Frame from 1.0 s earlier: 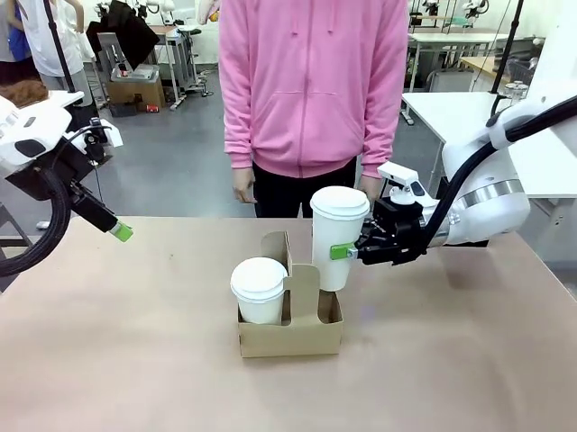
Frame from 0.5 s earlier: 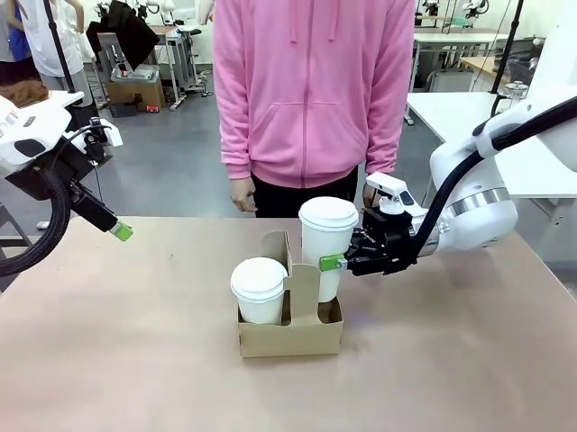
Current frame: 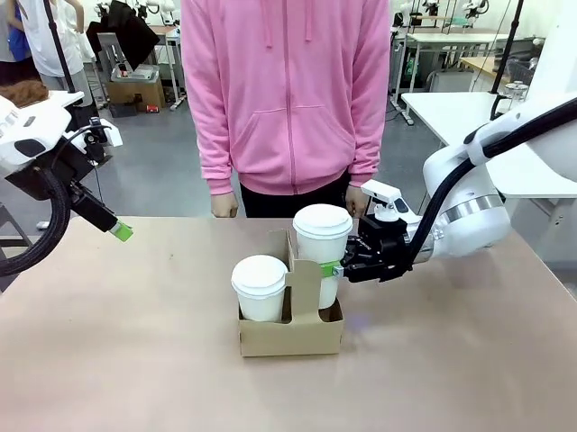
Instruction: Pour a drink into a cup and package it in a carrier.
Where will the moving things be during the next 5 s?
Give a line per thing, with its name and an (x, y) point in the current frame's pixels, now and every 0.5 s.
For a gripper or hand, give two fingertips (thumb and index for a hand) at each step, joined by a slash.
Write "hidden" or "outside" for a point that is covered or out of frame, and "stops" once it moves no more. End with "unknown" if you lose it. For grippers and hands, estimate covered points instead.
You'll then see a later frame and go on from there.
white lidded paper cup: (321, 256) (315, 260) (318, 269) (322, 278) (325, 287) (325, 291) (325, 295) stops
hand on the left: (234, 216)/(227, 220) (242, 219)/(234, 224) (253, 218)/(246, 223) (263, 215)/(256, 220) stops
hand on the right: (350, 212)/(355, 218) (353, 215)/(359, 220) (372, 216)/(378, 221) (377, 215)/(383, 220) (376, 214)/(382, 219) stops
robot's right gripper: (298, 251)/(316, 269) (294, 256)/(313, 274) (297, 265)/(316, 283) (301, 276)/(320, 295) (304, 285)/(324, 304) (306, 283)/(330, 306) (318, 277)/(342, 300) (348, 256)/(367, 282) (424, 226)/(426, 247) (484, 224)/(474, 236) (485, 224)/(475, 235)

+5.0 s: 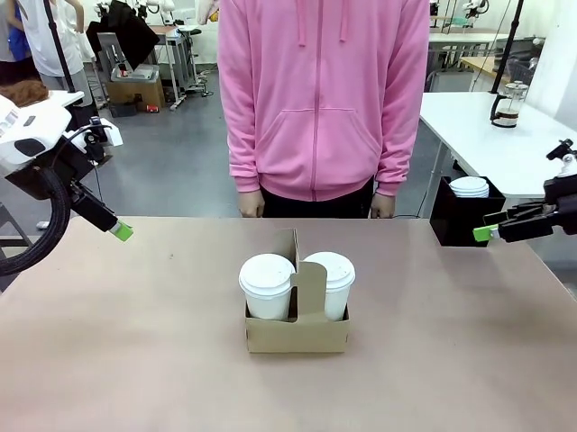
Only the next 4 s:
white lidded paper cup: (325, 296) (325, 296) (325, 296) (325, 296) (349, 206) (395, 120) (461, 109) (518, 109) (531, 110)
white lidded paper cup: (269, 297) (269, 297) (269, 297) (269, 297) (311, 216) (384, 123) (437, 106) (492, 110) (508, 112)
brown cardboard cup carrier: (298, 309) (298, 309) (298, 309) (298, 309) (329, 224) (386, 131) (449, 114) (506, 114) (520, 115)
hand on the left: (261, 214)/(255, 220) (265, 212)/(261, 218) (284, 233)/(279, 243) (302, 255)/(296, 269) (339, 165)/(349, 166) (402, 80)/(410, 85) (457, 75)/(465, 78) (523, 79)/(530, 81) (539, 73)/(546, 75)
hand on the right: (373, 214)/(379, 219) (373, 214)/(379, 219) (371, 207)/(373, 211) (370, 199)/(368, 204) (347, 170)/(346, 175) (341, 159)/(342, 165) outside outside outside

